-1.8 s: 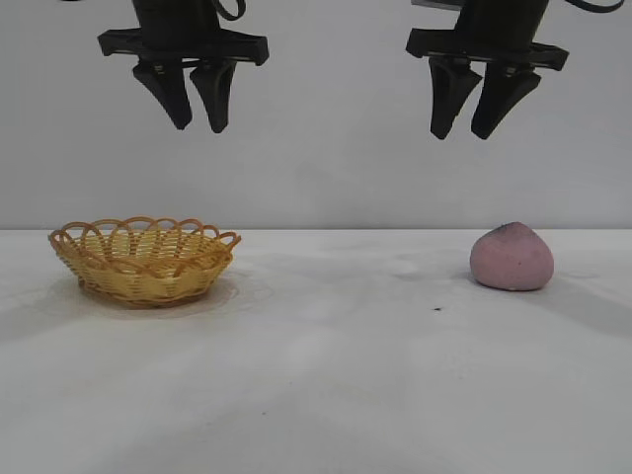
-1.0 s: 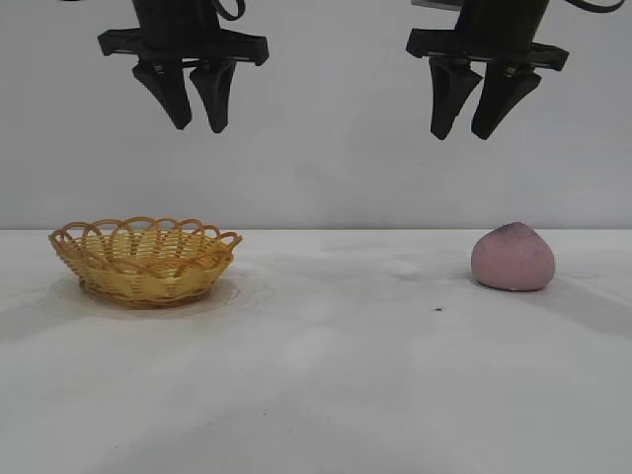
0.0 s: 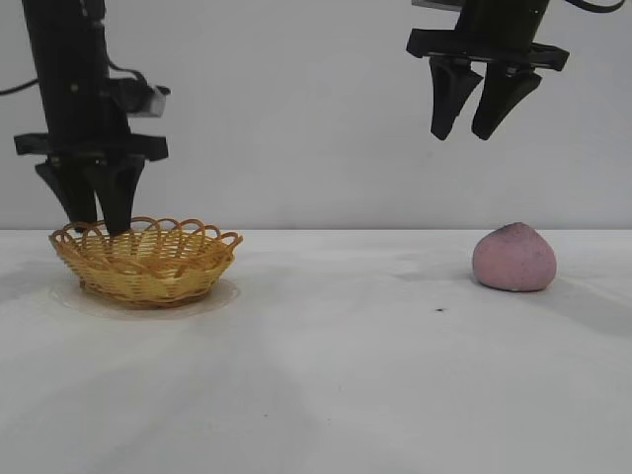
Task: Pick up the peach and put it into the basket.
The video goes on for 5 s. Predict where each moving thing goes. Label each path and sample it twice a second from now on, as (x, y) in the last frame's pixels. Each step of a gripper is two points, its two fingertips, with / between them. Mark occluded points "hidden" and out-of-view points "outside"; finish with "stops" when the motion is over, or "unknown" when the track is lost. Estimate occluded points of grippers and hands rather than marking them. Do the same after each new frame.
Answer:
yellow wicker basket: (145, 262) (190, 244) (265, 233) (300, 250) (295, 273) (289, 274) stops
pink peach: (512, 258) (523, 260) (526, 260) (516, 259) (505, 258) stops
left gripper: (84, 230)/(117, 234) (117, 218)/(129, 218) (171, 229)/(182, 216) (196, 256)/(209, 237) (176, 291)/(207, 265) (144, 264)/(196, 234) (25, 214)/(85, 201) outside outside outside outside
right gripper: (438, 138)/(482, 138) (441, 139)/(483, 139) (442, 141)/(485, 142) (444, 143)/(487, 144) (444, 145)/(487, 146) (444, 145)/(487, 147) (442, 144)/(485, 147) (440, 144)/(484, 147) (438, 143)/(483, 147) (437, 149)/(481, 155) (470, 199)/(502, 200)

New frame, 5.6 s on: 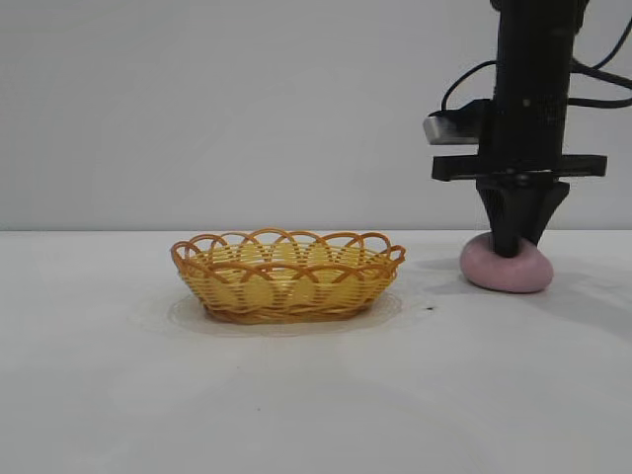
pink peach: (507, 263) (391, 203) (310, 203) (294, 253) (295, 256) stops
right gripper: (507, 256)/(524, 251) (392, 189)/(410, 183) (309, 186)/(327, 180) (334, 228)/(350, 222) (436, 204)/(447, 199) (538, 180)/(545, 176) outside outside outside outside outside

